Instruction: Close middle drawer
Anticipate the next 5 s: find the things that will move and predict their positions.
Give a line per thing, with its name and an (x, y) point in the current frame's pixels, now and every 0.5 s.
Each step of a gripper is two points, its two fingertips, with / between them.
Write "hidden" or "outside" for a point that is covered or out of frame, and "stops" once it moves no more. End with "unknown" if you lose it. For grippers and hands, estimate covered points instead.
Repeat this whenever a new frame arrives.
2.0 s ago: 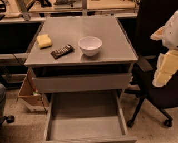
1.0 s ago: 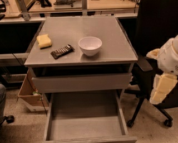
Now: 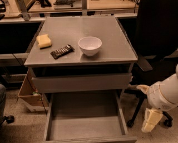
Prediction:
grey drawer: (86, 119) (86, 119) (86, 119) (86, 119) (86, 119) (85, 117) (85, 112) (85, 112) (85, 112) (84, 109) (84, 105)
robot gripper: (137, 87)/(144, 130) (133, 97)/(140, 139) (130, 99)/(136, 141) (125, 106)/(129, 142) (120, 113)/(124, 142) (118, 117)/(122, 142) (118, 117)/(122, 142) (117, 116)/(122, 142) (116, 115)/(119, 142) (111, 113)/(113, 132) (107, 112)/(107, 122)

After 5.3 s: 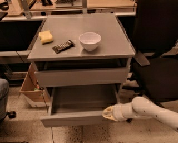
grey drawer: (84, 103) (84, 101) (84, 100) (84, 100) (84, 100) (84, 100) (84, 100) (84, 100) (84, 98) (84, 96) (84, 93)
robot gripper: (103, 111)/(103, 115) (102, 109)/(103, 122) (103, 115)/(103, 125) (105, 123)/(104, 125) (105, 122)/(105, 124) (106, 121)/(106, 123) (107, 119)/(107, 122) (106, 116)/(106, 119) (105, 113)/(105, 116) (103, 110)/(103, 112) (100, 106)/(100, 108)

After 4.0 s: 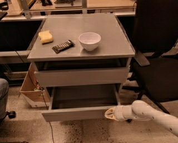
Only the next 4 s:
grey drawer: (84, 98) (84, 96) (84, 93) (83, 91) (83, 90) (83, 88) stops
robot gripper: (105, 113)/(105, 116) (103, 110)/(103, 112) (100, 106)/(100, 108) (98, 103)/(98, 105) (95, 101)/(95, 103) (92, 98)/(92, 101) (93, 99)/(93, 102) (96, 101)/(96, 104) (99, 104)/(99, 106)

